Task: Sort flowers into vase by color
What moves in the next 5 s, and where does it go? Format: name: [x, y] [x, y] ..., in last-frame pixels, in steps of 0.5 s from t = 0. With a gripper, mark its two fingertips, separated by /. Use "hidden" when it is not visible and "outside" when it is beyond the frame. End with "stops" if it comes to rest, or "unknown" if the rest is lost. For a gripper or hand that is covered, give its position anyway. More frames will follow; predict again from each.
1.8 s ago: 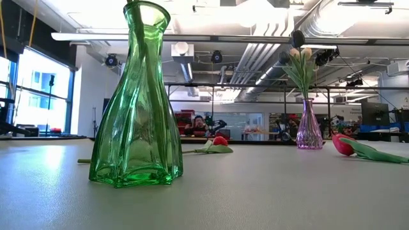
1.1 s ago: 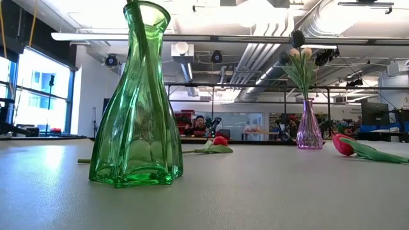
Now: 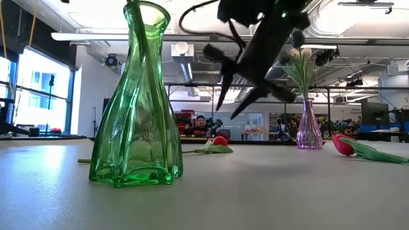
red tulip with light green stem: [181, 151] [181, 151] [181, 152] [176, 147] [152, 121] [141, 80] [130, 40] [124, 28] [118, 16] [113, 6] hidden
robot's left gripper: outside outside outside [103, 5]/outside [100, 17]/[104, 11] [103, 13]/[105, 5] [110, 13]/[111, 2] [116, 8]/outside [113, 4]/outside outside outside
robot's right gripper: [218, 109]/[230, 116] [205, 134]/[213, 139] [199, 149]/[208, 154] [203, 153]/[204, 153] [168, 106]/[168, 106] [154, 69]/[154, 69] [152, 27]/[152, 27] outside outside outside outside

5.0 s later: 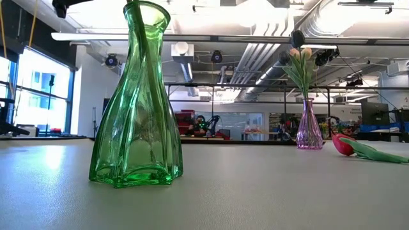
red tulip with light green stem: hidden [223, 8] [196, 1] [179, 4] [161, 6] [147, 12] [148, 37] [147, 40] [145, 40] stops

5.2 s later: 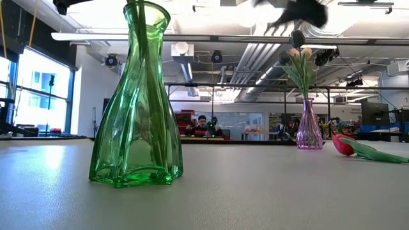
red tulip with dark green stem: [371, 151] [371, 151] [371, 151] [370, 151] [367, 152] [362, 152] [351, 144] [331, 102] [262, 33] [213, 11] [175, 8]
robot's right gripper: [246, 5]/[257, 24] [320, 110]/[333, 115] [352, 135]/[368, 142] [378, 144]/[396, 149] [375, 160]/[392, 165] [370, 168]/[371, 168] [342, 154]/[344, 155] [297, 100]/[298, 101] [245, 15]/[245, 16] outside outside

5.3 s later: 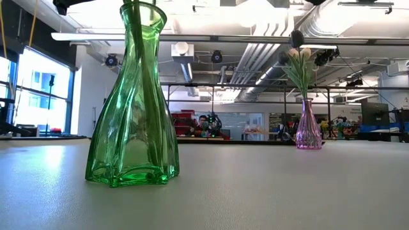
red tulip with dark green stem: [153, 6] [170, 9] [168, 6] [166, 4] [153, 4] [127, 3] [131, 3] [154, 6] [153, 7] [153, 8] [146, 21]

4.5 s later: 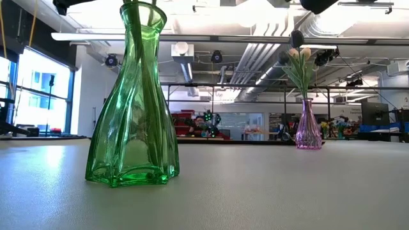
red tulip with dark green stem: [153, 8] [146, 21] [140, 33] [139, 40] stops

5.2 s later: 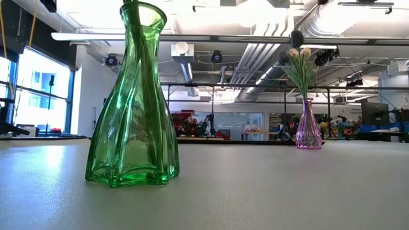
robot's left gripper: outside [91, 7]/[91, 7] [85, 1]/[85, 1] [96, 23]/[96, 23] [102, 35]/[102, 35] [99, 25]/[99, 25] [103, 52]/[103, 52] [101, 32]/[101, 32] [102, 46]/[102, 46] [103, 49]/[103, 49] [105, 45]/[105, 45]
robot's right gripper: outside outside [309, 5]/[309, 5] [308, 17]/[308, 17] [309, 27]/[309, 27] [315, 28]/[315, 28] [319, 34]/[319, 34] [328, 28]/[328, 28] [324, 28]/[324, 28] [324, 25]/[324, 25] [324, 24]/[324, 24]

